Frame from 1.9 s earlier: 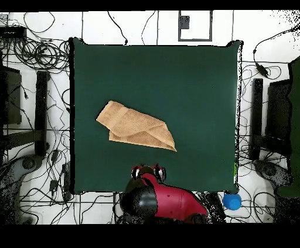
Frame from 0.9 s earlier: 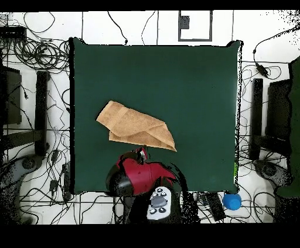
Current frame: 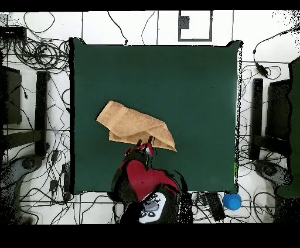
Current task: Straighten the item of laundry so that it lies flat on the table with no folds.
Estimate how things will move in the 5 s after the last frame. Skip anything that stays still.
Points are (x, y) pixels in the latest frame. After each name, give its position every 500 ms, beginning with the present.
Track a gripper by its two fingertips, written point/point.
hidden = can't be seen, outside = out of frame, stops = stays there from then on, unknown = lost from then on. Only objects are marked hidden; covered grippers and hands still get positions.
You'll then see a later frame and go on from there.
tan towel: (135, 127) (135, 127) (135, 126) (135, 126) (135, 126) (135, 126) (133, 126) (132, 125) (132, 125) (132, 125) (133, 121)
robot gripper: (141, 140)/(151, 137) (144, 138)/(155, 135) (144, 140)/(155, 138) (144, 141)/(155, 139) (144, 141)/(155, 139) (144, 141)/(155, 139) (141, 140)/(152, 137) (139, 138)/(150, 135) (139, 138)/(150, 135) (139, 137)/(150, 134) (140, 132)/(151, 129)

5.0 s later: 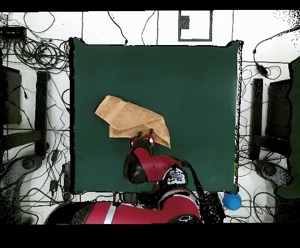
tan towel: (133, 121) (134, 111) (134, 111) (134, 111) (134, 111) (134, 111) (134, 111) (135, 110) (134, 110) (134, 109) (134, 103)
robot gripper: (140, 132)/(151, 129) (141, 118)/(151, 115) (141, 117)/(152, 114) (141, 116)/(151, 113) (142, 115)/(150, 114) (144, 114)/(148, 114) (144, 113)/(147, 113) (141, 114)/(149, 113) (138, 113)/(150, 112) (137, 109)/(148, 107) (133, 99)/(145, 99)

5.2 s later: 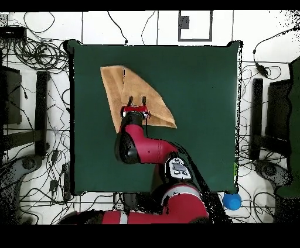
robot gripper: (131, 96)/(144, 96) (130, 100)/(143, 100) (129, 105)/(141, 104) (127, 107)/(139, 105) (121, 104)/(133, 102) (113, 100)/(125, 96) (111, 93)/(123, 88) (119, 88)/(131, 83) (127, 90)/(138, 85) (131, 99)/(143, 94) (129, 103)/(139, 98)

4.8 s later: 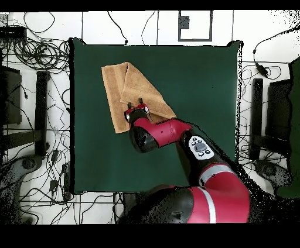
robot gripper: (129, 102)/(140, 98) (127, 103)/(138, 98) (123, 103)/(131, 99) (117, 106)/(122, 104) (112, 106)/(115, 104) (117, 102)/(120, 101) (121, 98)/(124, 96) (120, 98)/(129, 93) (117, 95)/(128, 90) (116, 94)/(126, 88) (122, 99)/(132, 93)

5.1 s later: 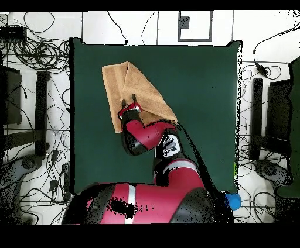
tan towel: (135, 98) (135, 98) (135, 98) (135, 98) (136, 98) (141, 99) (142, 100) (141, 97) stops
robot gripper: (123, 100)/(134, 95) (122, 100)/(132, 94) (124, 99)/(127, 97) (124, 98)/(128, 97) (130, 96)/(133, 95) (155, 91)/(158, 90) (164, 87)/(167, 85) (157, 85)/(166, 81) (157, 83)/(168, 78) (157, 84)/(168, 79) (150, 86)/(162, 81)

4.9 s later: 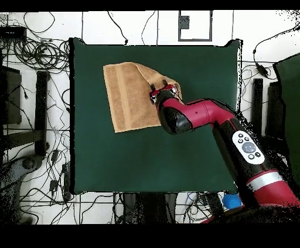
robot gripper: (152, 85)/(164, 80) (143, 92)/(154, 87) (135, 95)/(146, 90) (134, 95)/(144, 89) (128, 93)/(138, 85) (124, 89)/(133, 80) (123, 87)/(131, 78) (119, 87)/(126, 77) (127, 89)/(135, 79) (139, 95)/(149, 89) (139, 100)/(148, 92)

